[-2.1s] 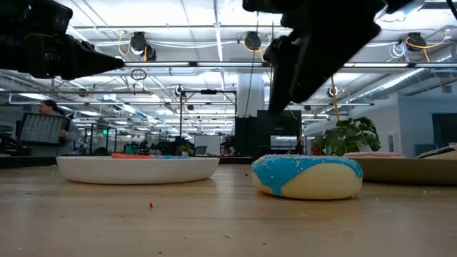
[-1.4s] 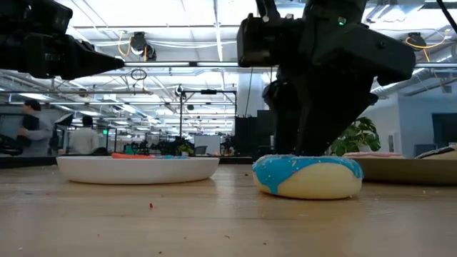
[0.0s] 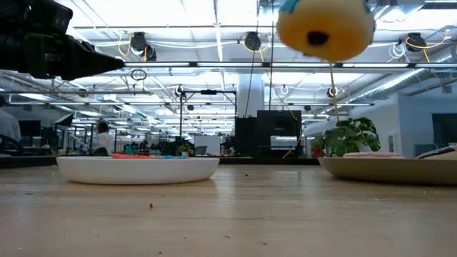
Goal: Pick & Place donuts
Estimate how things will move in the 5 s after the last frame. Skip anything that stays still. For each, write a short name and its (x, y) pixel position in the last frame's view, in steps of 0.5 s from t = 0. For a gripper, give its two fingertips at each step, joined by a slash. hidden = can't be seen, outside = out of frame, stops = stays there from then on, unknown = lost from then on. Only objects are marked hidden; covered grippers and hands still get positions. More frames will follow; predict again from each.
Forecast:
blue frosted donut: (326, 24) (334, 33) (342, 42) (352, 61) (371, 123) (390, 146) (394, 149) (389, 142) (394, 138) (405, 141) (388, 143)
robot's right gripper: (310, 45)/(308, 48) (331, 50)/(330, 52) (331, 50)/(330, 52) (338, 80)/(338, 81) (371, 150)/(371, 150) (386, 164)/(385, 164) (389, 172)/(386, 173) (389, 163)/(381, 166) (378, 150)/(371, 154) (401, 151)/(386, 155) (368, 135)/(363, 142)

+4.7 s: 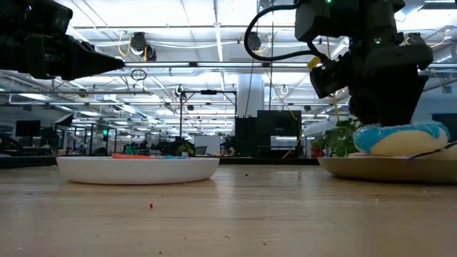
blue frosted donut: (401, 140) (380, 145) (373, 148) stops
robot's left gripper: (126, 62)/(124, 62) (126, 58)/(125, 58) (126, 59)/(125, 58) (126, 52)/(125, 52) (126, 40)/(125, 39) (131, 46)/(131, 45) outside (107, 41)/(107, 41) (104, 56)/(104, 56) (105, 69)/(105, 69) (100, 47)/(100, 47)
robot's right gripper: (397, 150)/(383, 155) (361, 134)/(354, 140) (358, 135)/(351, 145) (337, 85)/(332, 101) (360, 41)/(354, 51) (360, 36)/(360, 36) (378, 25)/(378, 25) (375, 38)/(375, 38) (369, 68)/(369, 68) (367, 70)/(367, 70) (368, 66)/(368, 66)

